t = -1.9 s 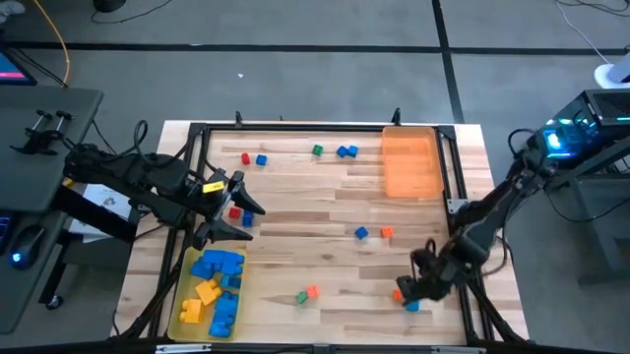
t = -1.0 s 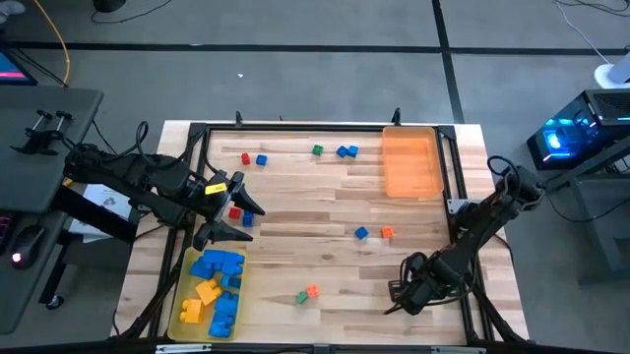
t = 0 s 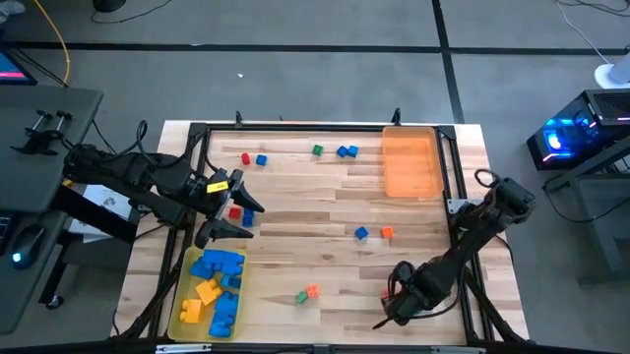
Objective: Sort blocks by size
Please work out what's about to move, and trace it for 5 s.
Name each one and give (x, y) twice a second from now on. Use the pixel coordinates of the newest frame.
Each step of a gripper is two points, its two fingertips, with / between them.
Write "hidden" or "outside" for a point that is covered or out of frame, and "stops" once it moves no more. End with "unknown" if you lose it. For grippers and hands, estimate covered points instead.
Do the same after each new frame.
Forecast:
large blue block: hidden hidden (257, 266) (232, 276) (268, 299) (291, 326) (291, 326) (292, 326) (292, 326) hidden hidden
robot's left gripper: (264, 212)/(254, 235) (229, 232)/(228, 252) (217, 235)/(220, 255) (219, 235)/(222, 255) (219, 234)/(222, 254) (229, 233)/(231, 254) (255, 277)/(253, 301) (283, 322)/(282, 346) (303, 321)/(286, 335) (308, 313)/(292, 329) (308, 310)/(294, 329)
robot's right gripper: (407, 308)/(415, 305) (321, 273)/(325, 267) (248, 274)/(249, 267) (220, 276)/(222, 265) (229, 280)/(233, 263) (284, 264)/(286, 239) (327, 308)/(327, 280) (354, 324)/(363, 296) (361, 335)/(378, 313) stops

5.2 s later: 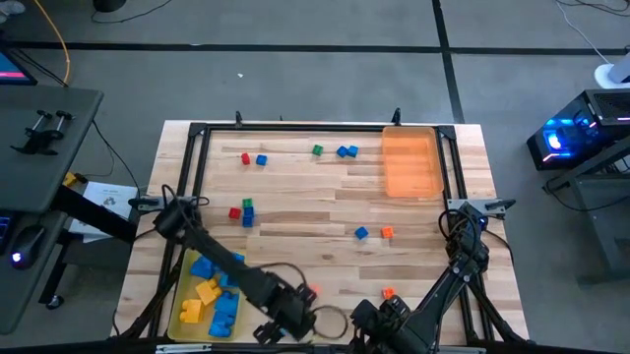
large blue block: hidden (301, 319) (303, 316) hidden hidden hidden hidden hidden hidden hidden (276, 284)
robot's left gripper: (300, 317)/(284, 335) (304, 313)/(289, 330) (314, 308)/(299, 324) (306, 310)/(291, 327) (308, 307)/(293, 324) (308, 306)/(294, 323) (307, 306)/(293, 323) (308, 321)/(290, 334) (313, 322)/(299, 332) (309, 318)/(305, 322) (278, 272)/(277, 279)
robot's right gripper: (357, 336)/(376, 314) (357, 334)/(375, 312) (356, 334)/(375, 313) (355, 334)/(374, 313) (352, 330)/(370, 309) (351, 330)/(370, 309) (351, 330)/(369, 310) (351, 330)/(369, 310) (349, 332)/(368, 312) (349, 333)/(368, 312) (355, 321)/(375, 301)

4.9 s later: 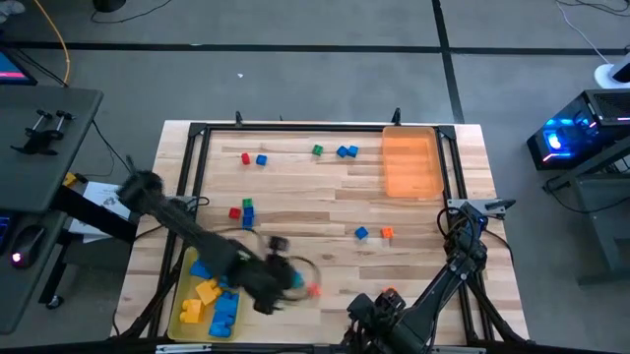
large blue block: (292, 280) (226, 297) (201, 308) stops
small blue block: (361, 233) (361, 233) (361, 233) (361, 233) (361, 233) (361, 233) hidden hidden hidden hidden (409, 180)
robot's left gripper: (292, 274)/(291, 281) (217, 297)/(220, 302) (195, 299)/(204, 309) (230, 261)/(240, 274) (260, 195)/(264, 214) (281, 192)/(279, 203) (281, 179)/(281, 189) stops
robot's right gripper: (351, 327)/(370, 306) (343, 302)/(356, 278) (337, 266)/(347, 239) (340, 245)/(353, 217) (351, 238)/(366, 219) (352, 239)/(370, 227) (355, 237)/(371, 224) (354, 239)/(369, 227) (358, 237)/(366, 230) (374, 207)/(380, 201) (401, 168)/(412, 165)

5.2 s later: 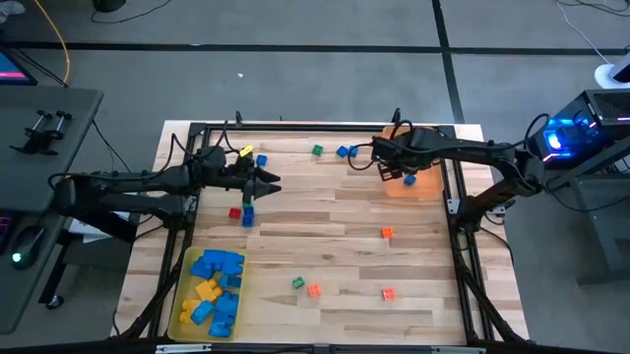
small orange block: (387, 232) (387, 232) (387, 232) (387, 236) hidden hidden hidden (392, 161) (392, 161) (392, 161) hidden
small blue block: (409, 180) (413, 179) (413, 179) (413, 179) (413, 179) hidden (425, 182) stops
robot's right gripper: (399, 170)/(414, 166) (384, 230)/(399, 224) (382, 234)/(396, 229) (378, 239)/(391, 233) (386, 222)/(394, 219) (405, 169)/(419, 166) (374, 212)/(391, 204) (383, 299)/(404, 294) (377, 299)/(398, 294) (382, 295)/(391, 293) (390, 194)/(399, 192)

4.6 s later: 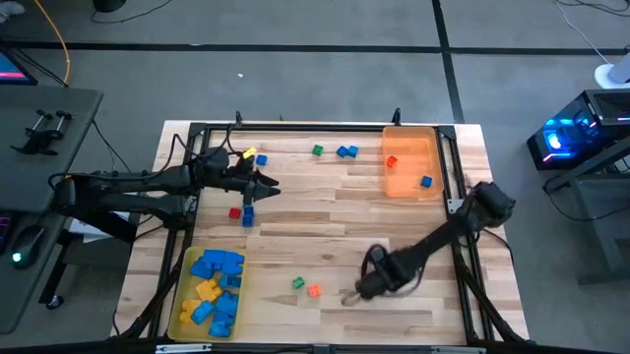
small red block: (234, 212) (234, 212) (234, 212) hidden hidden (234, 212) (234, 212) (236, 212) (236, 212) (343, 171) hidden
small green block: hidden hidden hidden hidden hidden (247, 204) hidden hidden hidden (258, 187) (258, 188)
small blue block: (248, 211) (248, 211) (248, 211) (248, 211) (248, 211) (248, 211) (252, 212) (253, 212) (268, 207) (282, 204) (282, 204)
robot's left gripper: (278, 184)/(280, 192) (279, 186)/(280, 194) (279, 187)/(280, 194) (238, 185)/(247, 198) (227, 202)/(230, 218) (231, 207)/(240, 220) (227, 208)/(241, 216) (228, 211)/(241, 215) (245, 198)/(250, 201) (305, 162)/(309, 166) (377, 169)/(380, 172)
robot's right gripper: (379, 287)/(387, 284) (400, 177)/(409, 176) (387, 161)/(407, 156) (365, 184)/(383, 177) (362, 191)/(379, 182) (355, 191)/(372, 182) (355, 191)/(372, 181) (356, 190)/(372, 180) (357, 191)/(373, 180) (369, 166)/(386, 162) (367, 152)/(384, 150)

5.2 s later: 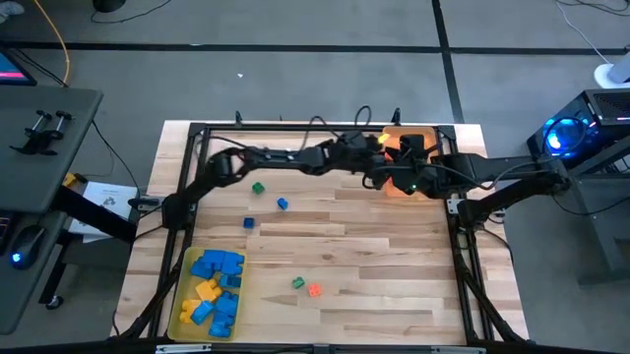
small orange block: hidden hidden hidden (397, 173) (391, 173) (386, 174) (380, 174) stops
small orange block: (390, 156) hidden hidden (390, 156) (384, 157) (377, 157) (371, 157) stops
small blue block: hidden hidden hidden (428, 181) (422, 180) (415, 180) (408, 179) stops
small red block: hidden hidden hidden (418, 184) (413, 184) (407, 183) (402, 183) stops
small blue block: (282, 204) (282, 204) (282, 204) (282, 204) (282, 204) (282, 204) (282, 204) (282, 204) hidden hidden (361, 166)
orange plastic tray: (411, 162) (411, 162) (411, 162) (411, 162) (405, 162) (398, 162) (391, 162) stops
robot's left gripper: (396, 165)/(398, 169) (394, 158)/(402, 171) (331, 133)/(338, 143) (288, 158)/(289, 168) (264, 156)/(264, 166) (265, 159)/(265, 168) (271, 161)/(274, 172) (279, 187)/(273, 202) (289, 198)/(281, 212) (291, 203)/(289, 206) (358, 166)/(359, 170)
robot's right gripper: (367, 150)/(385, 149) (369, 148)/(387, 146) (404, 141)/(420, 142) (403, 143)/(403, 143) (386, 157)/(386, 157) (368, 159)/(368, 159) (390, 145)/(390, 145) (396, 143)/(396, 143) (390, 150)/(390, 150) (388, 160)/(388, 160) (373, 143)/(373, 143)

